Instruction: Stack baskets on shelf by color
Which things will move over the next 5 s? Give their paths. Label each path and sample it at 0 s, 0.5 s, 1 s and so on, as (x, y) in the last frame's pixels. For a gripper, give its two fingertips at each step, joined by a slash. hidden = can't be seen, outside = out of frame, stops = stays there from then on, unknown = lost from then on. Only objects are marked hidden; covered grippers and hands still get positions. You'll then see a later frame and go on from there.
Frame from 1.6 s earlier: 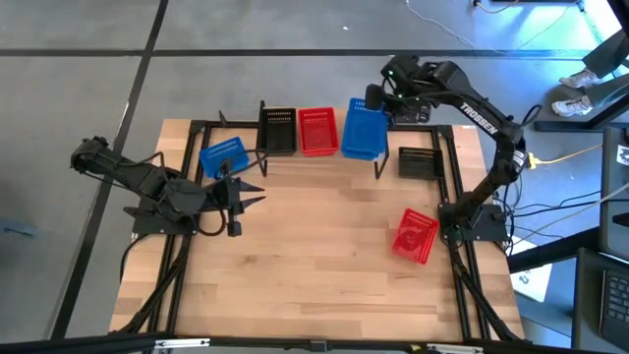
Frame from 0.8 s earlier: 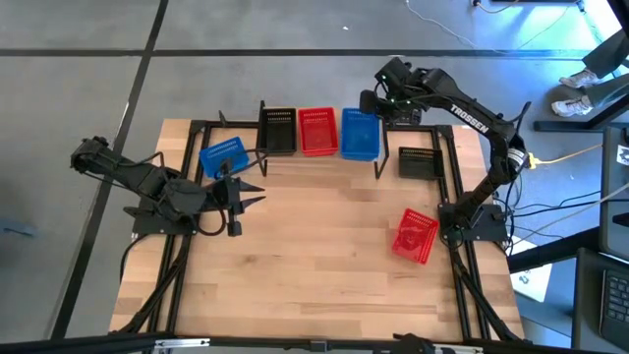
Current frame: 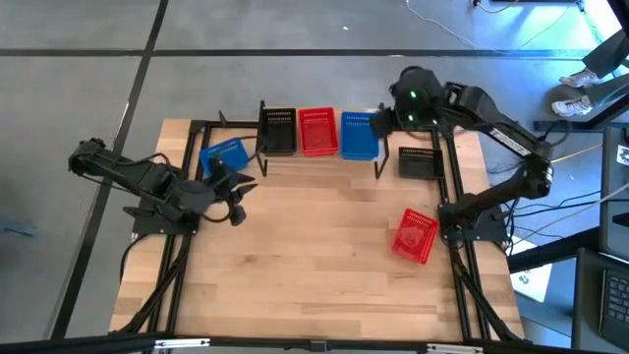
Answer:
robot's left gripper: (256, 180)/(258, 184) (252, 183)/(255, 187) (244, 189)/(246, 192) (244, 189)/(246, 193) (244, 190)/(247, 194) (230, 179)/(234, 181) (225, 168)/(229, 170) (221, 163)/(225, 163) (222, 165)/(226, 165) (226, 167)/(229, 170) (229, 168)/(232, 170)
robot's right gripper: (375, 119)/(378, 118) (392, 187)/(393, 183) (413, 218)/(412, 214) (401, 238)/(398, 235) (399, 237)/(397, 233) (393, 237)/(391, 234) stops

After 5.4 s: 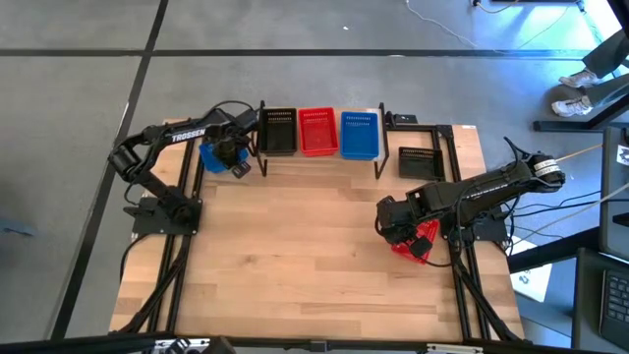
blue plastic basket: (223, 153) (223, 153) (223, 152) (224, 153) (218, 152) (216, 160) (232, 184) (247, 207) (264, 221) stops
robot's left gripper: (227, 164)/(229, 166) (228, 160)/(230, 163) (230, 159)/(233, 162) (231, 162)/(234, 165) (231, 160)/(231, 161) (218, 153)/(218, 153) (228, 177)/(228, 177) (240, 219)/(240, 219) (260, 238)/(260, 238) (261, 241)/(260, 243) (267, 239)/(265, 243)
robot's right gripper: (392, 238)/(390, 234) (392, 237)/(390, 234) (392, 237)/(390, 234) (392, 237)/(390, 234) (392, 237)/(390, 234) (389, 237)/(387, 234) (375, 235)/(375, 231) (342, 227)/(343, 224) (342, 224)/(343, 221) (342, 226)/(344, 223) (339, 229)/(340, 226)

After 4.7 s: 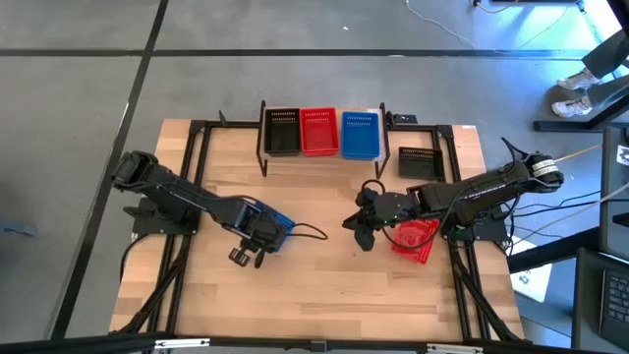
robot's left gripper: (263, 241)/(261, 244) (265, 230)/(263, 235) (252, 203)/(252, 208) (230, 190)/(230, 195) (225, 188)/(225, 193) stops
robot's right gripper: (342, 226)/(344, 223) (336, 229)/(336, 225) (334, 207)/(335, 203) (299, 210)/(300, 207) (289, 218)/(291, 214) (287, 223)/(287, 222) (286, 221)/(287, 215) (284, 218)/(287, 213) (283, 218)/(285, 213) (284, 222)/(285, 220) (287, 222)/(287, 221)

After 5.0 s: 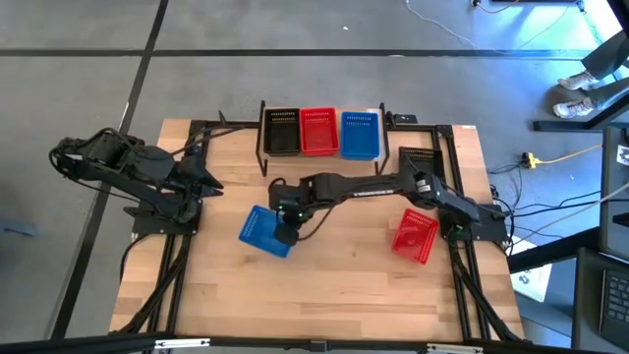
blue plastic basket: (268, 231) (304, 186) (339, 141) (360, 115) (359, 118) (359, 121) (359, 123) (360, 126) stops
robot's right gripper: (287, 222)/(287, 221) (323, 189)/(323, 189) (365, 132)/(365, 132) (391, 131)/(391, 131) (377, 131)/(377, 131) (378, 134)/(378, 134) (378, 137)/(379, 137) (378, 137)/(380, 137) (379, 134)/(382, 134) (382, 130)/(382, 130) (380, 127)/(380, 127)

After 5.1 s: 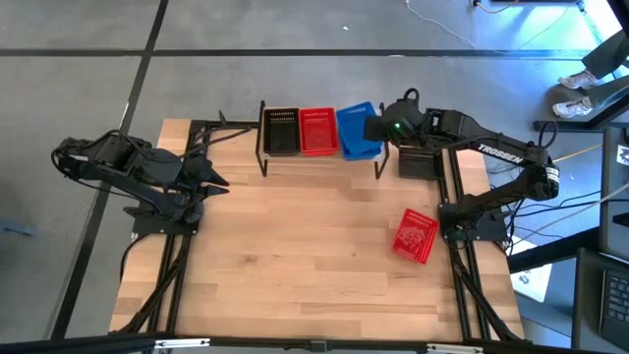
red plastic basket: (415, 236) (415, 236) (415, 236) (415, 236) (415, 236) (415, 236) (415, 236) (416, 237) (412, 239) (385, 231) (357, 203)
robot's left gripper: (230, 186)/(230, 191) (230, 186)/(230, 191) (230, 186)/(230, 191) (230, 176)/(231, 181) (230, 173)/(231, 177) (230, 171)/(231, 175) (230, 171)/(231, 175) (230, 171)/(231, 175) (230, 171)/(231, 175) (230, 171)/(231, 176) (233, 175)/(234, 180)
robot's right gripper: (379, 128)/(380, 128) (375, 128)/(378, 129) (381, 138)/(384, 136) (401, 204)/(401, 201) (400, 219)/(401, 217) (401, 215)/(403, 208) (404, 226)/(400, 218) (402, 230)/(398, 223) (404, 232)/(401, 227) (380, 220)/(380, 220) (359, 189)/(359, 189)

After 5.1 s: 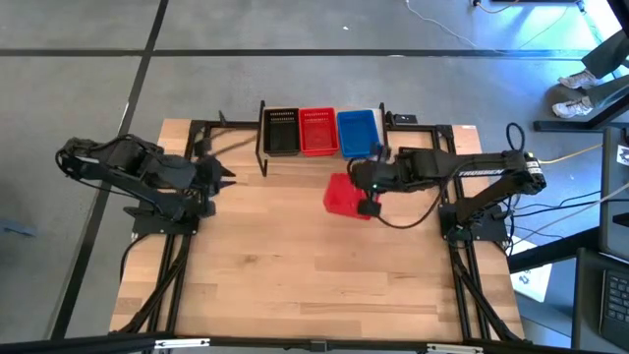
red plastic basket: (351, 197) (343, 169) (342, 169) (342, 168) (342, 168) (342, 167) (341, 166) (340, 167) (339, 167) (336, 163) (330, 155)
robot's left gripper: (236, 176)/(236, 182) (273, 186)/(272, 191) (313, 183)/(312, 187) (324, 181)/(322, 184) (323, 177)/(322, 181) (326, 177)/(324, 180) (326, 171)/(324, 174) (325, 172)/(325, 172) (322, 172)/(322, 172) (315, 169)/(315, 169) (308, 162)/(308, 162)
robot's right gripper: (356, 180)/(356, 180) (355, 154)/(355, 154) (355, 154)/(355, 154) (355, 154)/(355, 154) (355, 154)/(355, 154) (355, 154)/(355, 154) (355, 154)/(355, 154) (354, 157)/(354, 156) stops

